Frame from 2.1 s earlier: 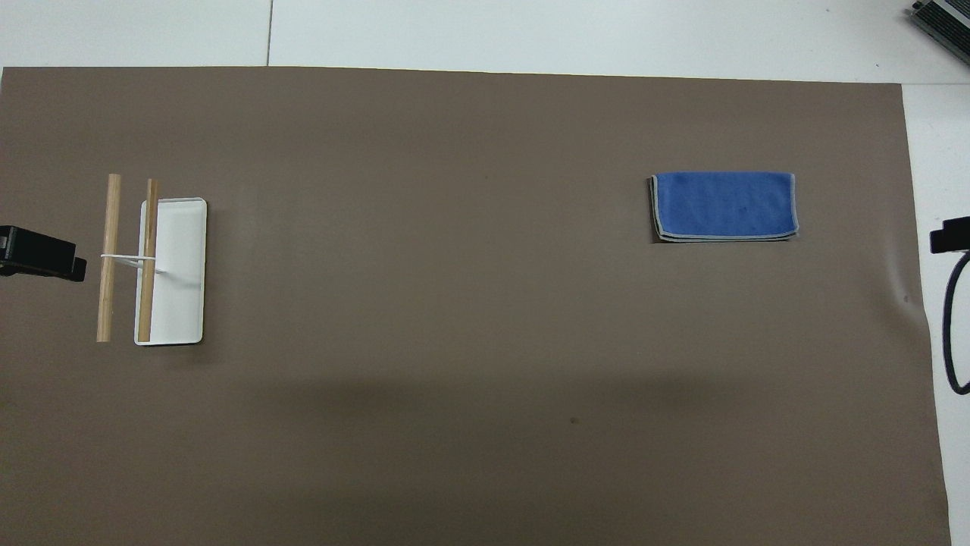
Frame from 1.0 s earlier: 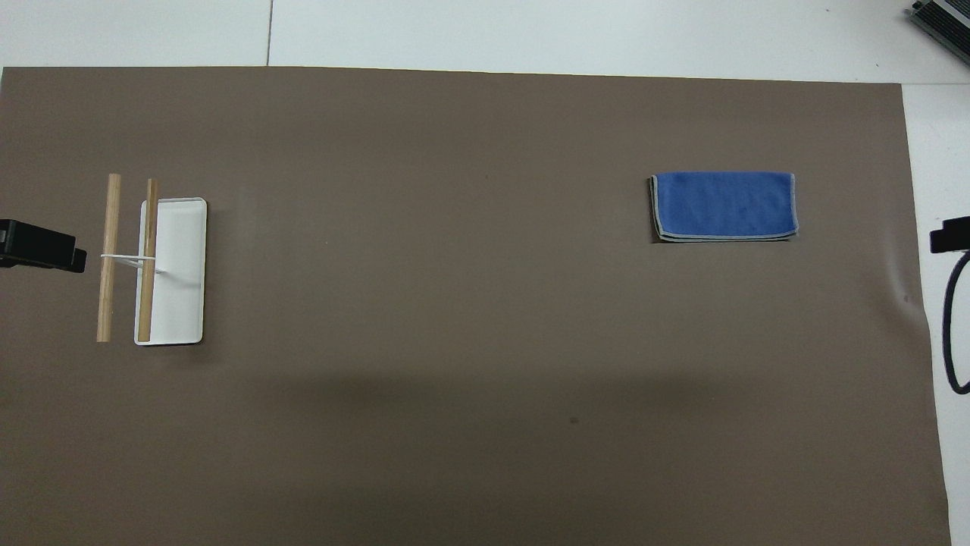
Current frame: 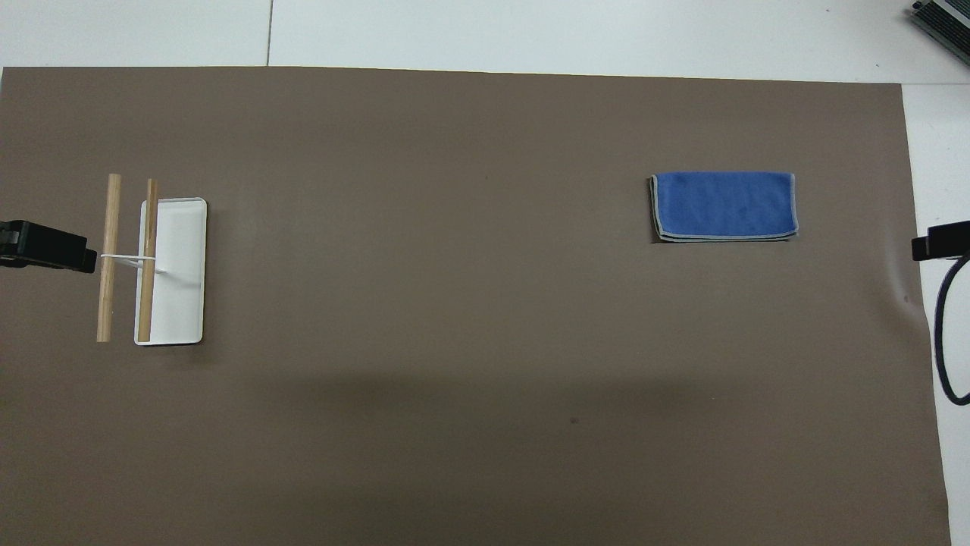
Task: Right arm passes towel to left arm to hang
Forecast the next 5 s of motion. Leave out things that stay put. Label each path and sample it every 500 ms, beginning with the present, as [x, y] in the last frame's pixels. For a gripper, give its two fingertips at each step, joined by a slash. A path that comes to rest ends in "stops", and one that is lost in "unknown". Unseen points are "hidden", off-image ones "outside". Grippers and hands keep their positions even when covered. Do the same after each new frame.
robot's right gripper: outside/[923, 249] outside/[929, 260] [949, 285]/[870, 289] [930, 262]/[858, 263] [881, 230]/[818, 230] [844, 216]/[787, 216] [811, 227]/[760, 226] [810, 224]/[759, 222] [801, 222]/[761, 221] [794, 219]/[776, 219] [785, 218]/[782, 218]

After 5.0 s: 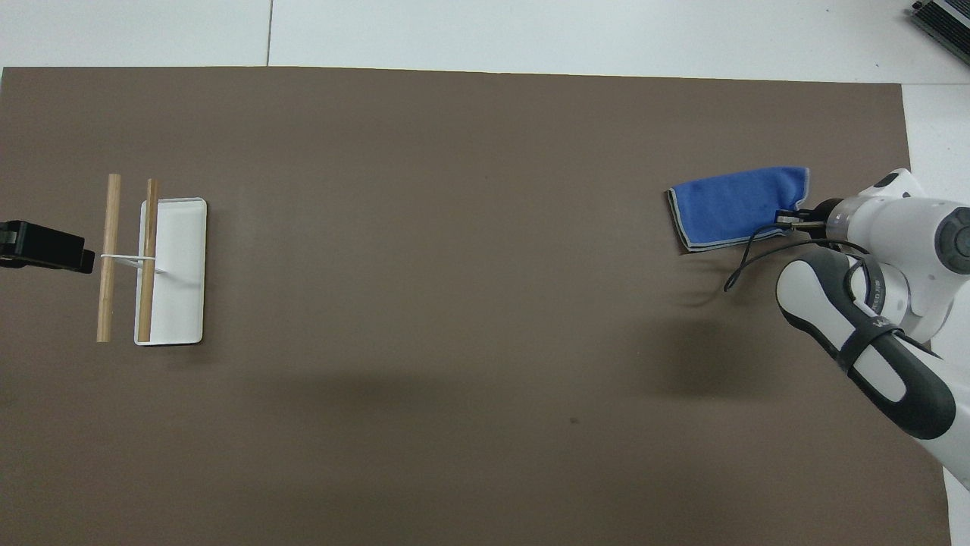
blue towel: [740, 208] [735, 200] [758, 196] [807, 203] [772, 210] [670, 229] [605, 269] [568, 295] [550, 278] [543, 262] [540, 259]
robot's left gripper: [81, 261]/outside [80, 261]/outside [80, 261]/outside [80, 261]/outside [80, 261]/outside [80, 261]/outside [80, 261]/outside [80, 261]/outside [81, 261]/outside [89, 261]/outside [156, 237]/[77, 260]
robot's right gripper: [785, 218]/[783, 218] [786, 205]/[784, 205] [811, 194]/[808, 194] [846, 204]/[843, 204] [821, 210]/[817, 210] [706, 228]/[702, 228] [629, 285]/[625, 284] [582, 310]/[579, 310] [558, 289]/[554, 287] [554, 270]/[550, 269] [553, 269]/[549, 268]

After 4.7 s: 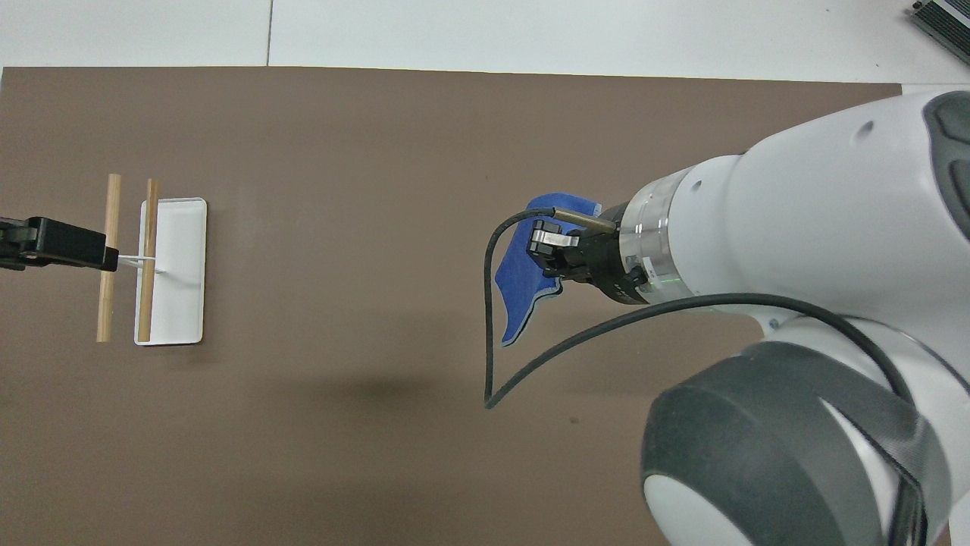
blue towel: [541, 258] [540, 259] [540, 259] [540, 259] [538, 263] [533, 264] [517, 257] [513, 271] [505, 281] [511, 268] [517, 255]
robot's left gripper: [106, 259]/[19, 259] [190, 217]/[121, 259] [317, 170]/[264, 228] [403, 169]/[350, 225] [448, 181]/[399, 235] [485, 199]/[435, 252] [504, 204]/[456, 258] [521, 242]/[468, 290] [512, 272]/[467, 308] [481, 252]/[445, 285] [473, 250]/[431, 314]
robot's right gripper: [555, 268]/[551, 267] [551, 270]/[548, 269] [551, 270]/[547, 269] [550, 271]/[547, 269] [549, 272]/[545, 271] [544, 275]/[540, 273] [528, 265]/[525, 263] [521, 265]/[517, 263] stops

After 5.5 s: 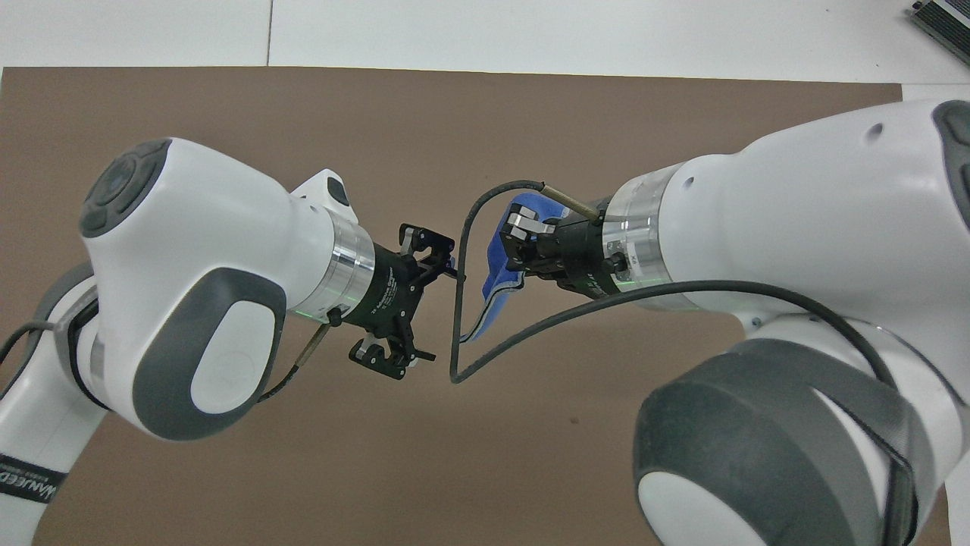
blue towel: [515, 256] [514, 256] [514, 257] [514, 257] [514, 254] [510, 249] [500, 245] [480, 241] [422, 232] [351, 205] [276, 192]
robot's left gripper: [455, 277]/[428, 349] [452, 273]/[451, 348] [462, 279]/[481, 351] [462, 274]/[496, 337] [455, 256]/[493, 315] [473, 271]/[482, 284] [460, 262]/[461, 264] [433, 244]/[434, 245] [399, 225]/[400, 226] [323, 189]/[324, 191] [249, 170]/[250, 171]
robot's right gripper: [518, 264]/[515, 262] [518, 265]/[515, 263] [518, 267]/[515, 265] [518, 267]/[515, 265] [518, 267]/[515, 265] [518, 267]/[515, 265] [518, 268]/[514, 266] [519, 271]/[510, 266] [548, 272]/[508, 248] [587, 251]/[539, 229] [675, 204]/[627, 199]

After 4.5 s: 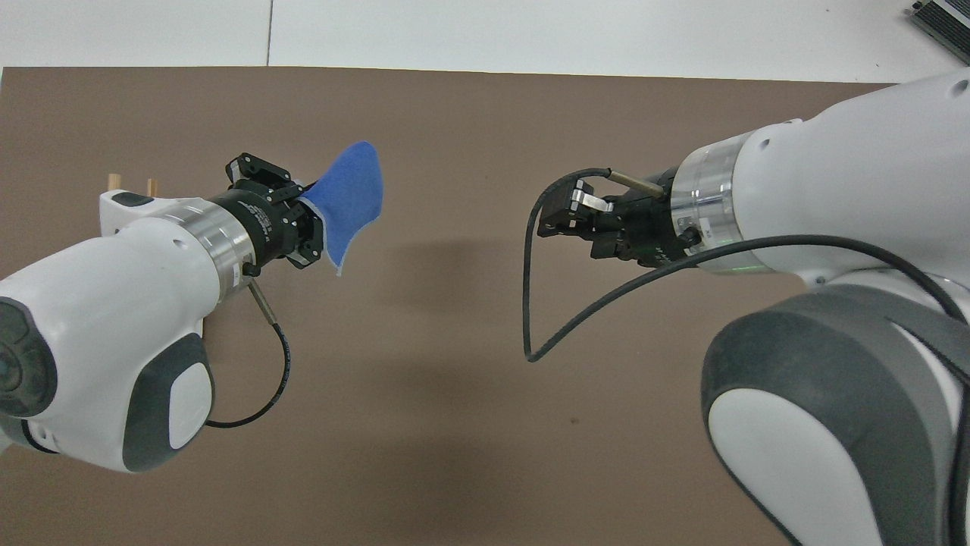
blue towel: [341, 202] [270, 191] [208, 183] [152, 209] [122, 233] [124, 245] [132, 256] [133, 258] [133, 255] [140, 256] [144, 256]
robot's left gripper: [313, 186]/[314, 187] [242, 169]/[243, 170] [129, 165]/[130, 167] [81, 204]/[83, 205] [72, 224]/[73, 226] [74, 239]/[76, 240] [84, 248]/[89, 252] [73, 253]/[79, 258] [62, 245]/[89, 269] [31, 228]/[78, 285] [62, 221]/[64, 292]
robot's right gripper: [593, 247]/[544, 227] [683, 202]/[635, 198] [784, 218]/[727, 228] [832, 239]/[765, 248] [900, 252]/[818, 262] [910, 253]/[830, 262] [898, 223]/[818, 233] stops

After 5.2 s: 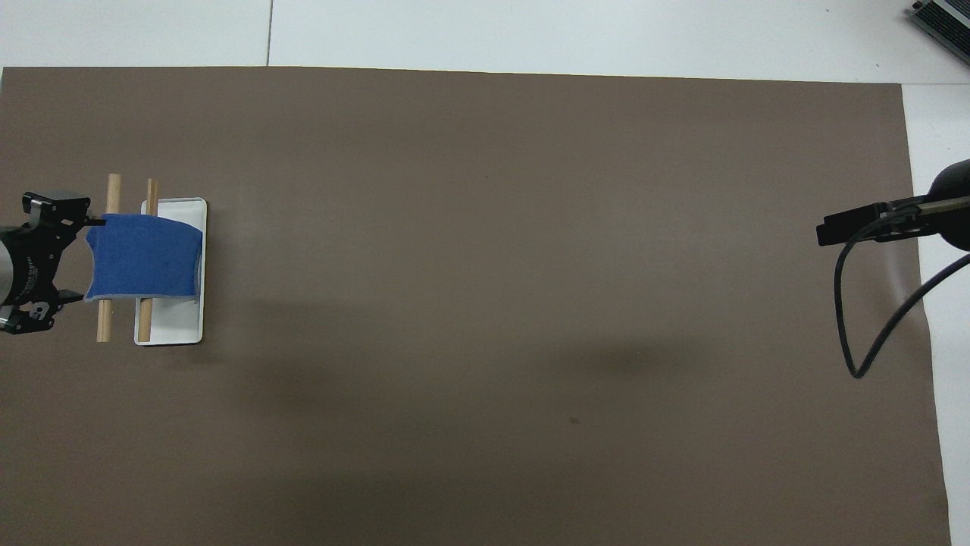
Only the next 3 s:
robot's left gripper: [96, 221]/[70, 289] [111, 205]/[48, 254] [108, 210]/[22, 229] [98, 243]/[2, 237] [95, 261]/outside [92, 263]/outside [91, 270]/outside

